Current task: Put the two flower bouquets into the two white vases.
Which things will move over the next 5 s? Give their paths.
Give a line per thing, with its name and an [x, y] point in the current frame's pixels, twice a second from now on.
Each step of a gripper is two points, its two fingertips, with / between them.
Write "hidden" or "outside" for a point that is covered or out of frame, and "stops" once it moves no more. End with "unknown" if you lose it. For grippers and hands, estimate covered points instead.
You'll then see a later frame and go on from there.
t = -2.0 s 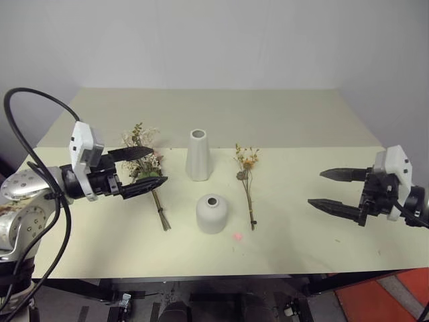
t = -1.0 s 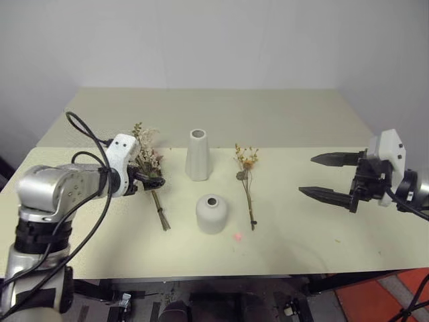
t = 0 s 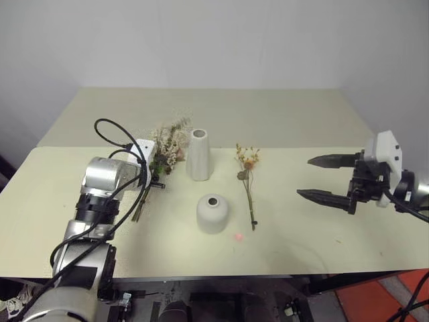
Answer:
large pink and cream bouquet: [163, 160] [177, 116] [190, 73] [202, 41] [210, 52] [214, 67] [204, 83] [198, 84] [192, 85] [180, 89] [192, 85]
small yellow and orange bouquet: [248, 182] [248, 182] [248, 182] [248, 182] [248, 182] [248, 182] [248, 182] [248, 182] [244, 182] [226, 181] [257, 149]
left gripper: [150, 176]/[155, 178] [171, 135]/[176, 137] [192, 94]/[197, 95] [210, 63]/[214, 64] [213, 85]/[218, 85] [204, 95]/[219, 102] [149, 127]/[166, 152] [153, 156]/[156, 195] [159, 162]/[162, 203] [158, 162]/[162, 202] [158, 155]/[162, 195]
right gripper: [307, 162]/[296, 191] [306, 164]/[295, 194] [304, 166]/[294, 196] [303, 169]/[294, 200] [303, 169]/[294, 200] [303, 169]/[294, 200] [300, 166]/[286, 187] [247, 202]/[244, 206] [237, 202]/[235, 207] [241, 199]/[239, 203] [265, 172]/[264, 176]

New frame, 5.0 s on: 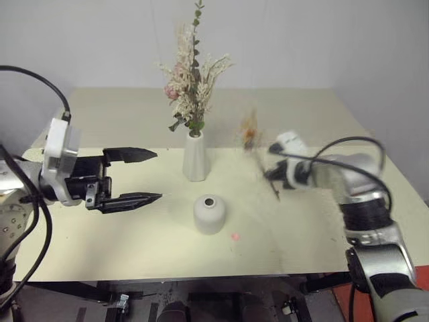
small yellow and orange bouquet: [257, 149] [242, 68] [193, 89] [190, 115] [191, 122] [192, 124] [192, 129] [196, 130] [198, 134] [196, 147] [194, 160]
left gripper: [158, 155]/[162, 195] [164, 167]/[163, 204] [144, 182]/[139, 221] [144, 178]/[142, 217] [143, 177]/[142, 216] [143, 176]/[141, 216] [143, 176]/[142, 216] [143, 176]/[142, 215] [143, 175]/[143, 214] [145, 174]/[146, 212] [147, 173]/[149, 210]
right gripper: [265, 172]/[264, 176] [237, 125]/[235, 127] [201, 161]/[199, 164] [198, 171]/[196, 174] [197, 173]/[195, 176] [197, 173]/[195, 176] [198, 177]/[196, 179] [200, 178]/[198, 181] [201, 181]/[199, 184] [240, 177]/[235, 188] [280, 172]/[270, 191]

